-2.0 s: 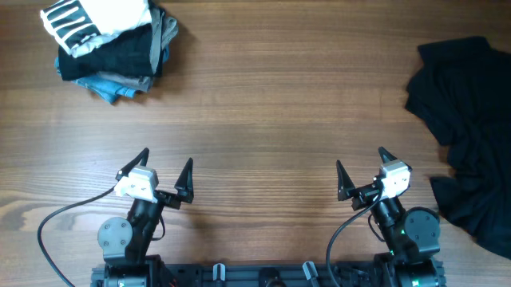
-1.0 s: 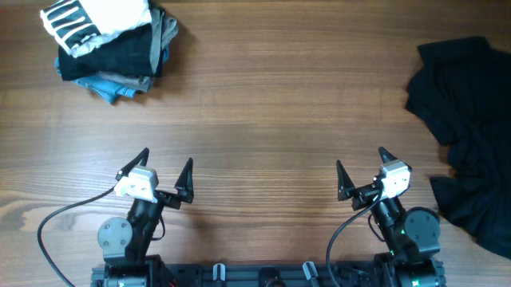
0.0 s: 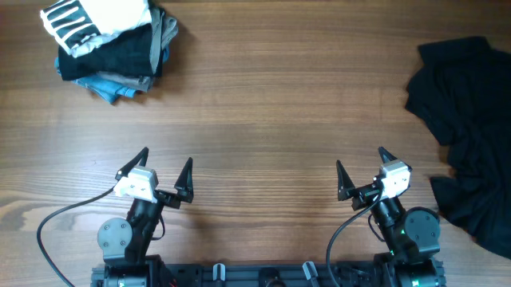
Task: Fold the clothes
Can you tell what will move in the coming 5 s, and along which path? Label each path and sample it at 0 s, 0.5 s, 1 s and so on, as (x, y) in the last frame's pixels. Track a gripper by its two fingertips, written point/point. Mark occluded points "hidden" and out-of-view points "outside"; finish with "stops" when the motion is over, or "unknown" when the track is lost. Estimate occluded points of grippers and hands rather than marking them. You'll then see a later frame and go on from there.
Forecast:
black T-shirt: (477, 140) (477, 140) (477, 140) (477, 140) (477, 140) (476, 140) (388, 145) (355, 149) (339, 147) (321, 143) (296, 141)
robot's left gripper: (148, 149)/(188, 158) (148, 149)/(189, 159) (146, 144)/(188, 156) (134, 119)/(176, 119) (137, 104)/(176, 97) (139, 113)/(177, 105) (103, 101)/(145, 90) (140, 93)/(174, 87) (239, 115)/(264, 127) (208, 120)/(208, 120) (156, 113)/(179, 111)
robot's right gripper: (338, 162)/(378, 149) (338, 162)/(378, 149) (334, 163)/(373, 146) (325, 127)/(361, 116) (382, 69)/(414, 85) (408, 98)/(410, 100) (232, 161)/(237, 159) (289, 84)/(307, 83) (338, 85)/(364, 95) (345, 92)/(368, 101) (388, 119)/(415, 139)

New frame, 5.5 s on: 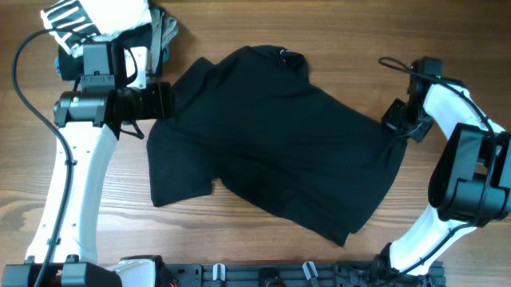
black T-shirt: (273, 140) (371, 119) (371, 119) (364, 125) (350, 137) (349, 137) (349, 137) (349, 137) (309, 124) (305, 124) (305, 124)
robot's left gripper: (142, 101)/(173, 99) (150, 104)/(181, 102) (233, 159)/(254, 167) (263, 208)/(263, 209) (255, 169)/(268, 175) (253, 101)/(253, 101) (196, 100)/(196, 100) (256, 86)/(270, 93) (209, 84)/(210, 84) (184, 65)/(206, 66) (169, 118)/(195, 119)
robot's right gripper: (396, 131)/(396, 131) (476, 56)/(496, 78) (419, 81)/(439, 97) (432, 89)/(456, 109) (435, 88)/(461, 108) (417, 108)/(439, 126) (410, 147)/(432, 169) (398, 130)/(420, 154) (399, 140)/(422, 165) (394, 199)/(412, 225) (395, 195)/(406, 213)

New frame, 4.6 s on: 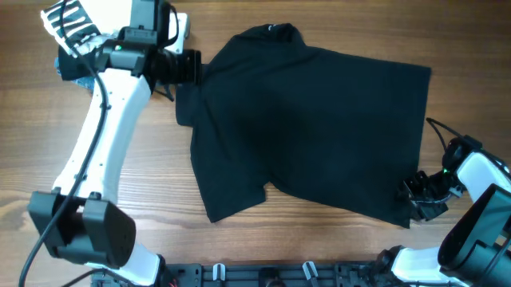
black T-shirt: (305, 124) (305, 124) (305, 124) (304, 123) (302, 118) (302, 118) (303, 119) (306, 120) (307, 120) (306, 122) (310, 111)
robot's left gripper: (177, 70)/(201, 71) (168, 127)/(196, 128) (169, 132)/(198, 132) (174, 131)/(202, 131) (179, 129)/(207, 128) (163, 135)/(193, 134) (130, 143)/(164, 134) (145, 161)/(177, 151) (202, 198)/(228, 191) (226, 219)/(231, 218) (220, 149)/(220, 149)
robot's right gripper: (395, 201)/(404, 216) (394, 191)/(409, 213) (436, 98)/(456, 121) (404, 96)/(409, 101) (431, 55)/(444, 76) (419, 149)/(434, 173) (405, 184)/(413, 198) (432, 201)/(432, 201) (424, 188)/(425, 188) (424, 188)/(425, 188) (432, 170)/(432, 170)

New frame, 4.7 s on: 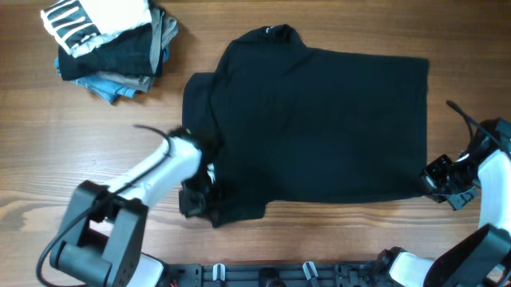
black T-shirt: (305, 123) (313, 103) (311, 101) (311, 101) (308, 102) (305, 105) (302, 110) (299, 115) stops
robot's left gripper: (215, 220)/(215, 220) (220, 124)/(221, 124) (216, 106)/(216, 106) (193, 111)/(223, 112) (198, 142)/(220, 141) (196, 150)/(196, 150) (167, 160)/(195, 160) (169, 122)/(200, 121) stops
robot's right gripper: (425, 191)/(425, 191) (438, 154)/(438, 155) (439, 138)/(440, 140) (417, 119)/(437, 144) (406, 150)/(428, 177) (402, 146)/(414, 163) (408, 164)/(426, 188) (390, 164)/(401, 180) (392, 153)/(393, 155) (399, 164)/(406, 175) (405, 166)/(405, 167)

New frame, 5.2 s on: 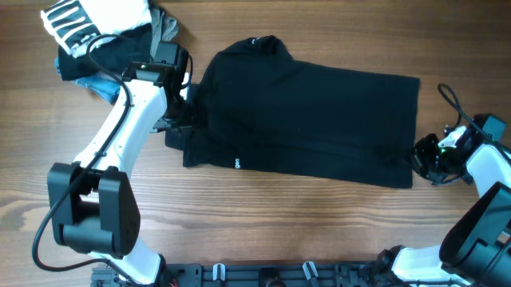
robot's left gripper: (168, 127)/(202, 125) (168, 127)/(202, 125) (215, 137)/(237, 144) (233, 149)/(245, 155) (236, 149)/(241, 151) (232, 137)/(247, 144) (237, 147)/(237, 147) (240, 143)/(253, 150) (240, 145)/(240, 145) (246, 114)/(249, 116) (237, 119)/(238, 119)
robot's right gripper: (404, 156)/(404, 157) (414, 134)/(418, 143) (410, 121)/(419, 138) (406, 128)/(415, 145) (403, 131)/(412, 149) stops

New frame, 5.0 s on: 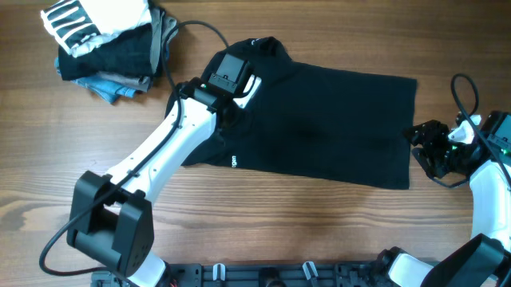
black T-shirt: (294, 119) (294, 119) (291, 120) (275, 125) (275, 125) (275, 125) (286, 129) (296, 133) (303, 135) stops
robot's left gripper: (237, 119)/(238, 119) (231, 119)/(231, 119) (212, 132)/(216, 132) (177, 153)/(189, 150) (199, 48)/(219, 51) (172, 71)/(203, 76) (112, 81)/(153, 77) (112, 92)/(155, 88) (150, 129)/(184, 121) (195, 189)/(215, 175) (181, 194)/(184, 191)
robot's right gripper: (403, 131)/(413, 149) (405, 129)/(415, 148) (410, 143)/(419, 153) (413, 136)/(422, 149) (380, 90)/(394, 98) (369, 144)/(387, 156) (380, 175)/(400, 191) (386, 194)/(387, 195) (424, 148)/(440, 166) (414, 139)/(428, 158) (414, 139)/(429, 157)

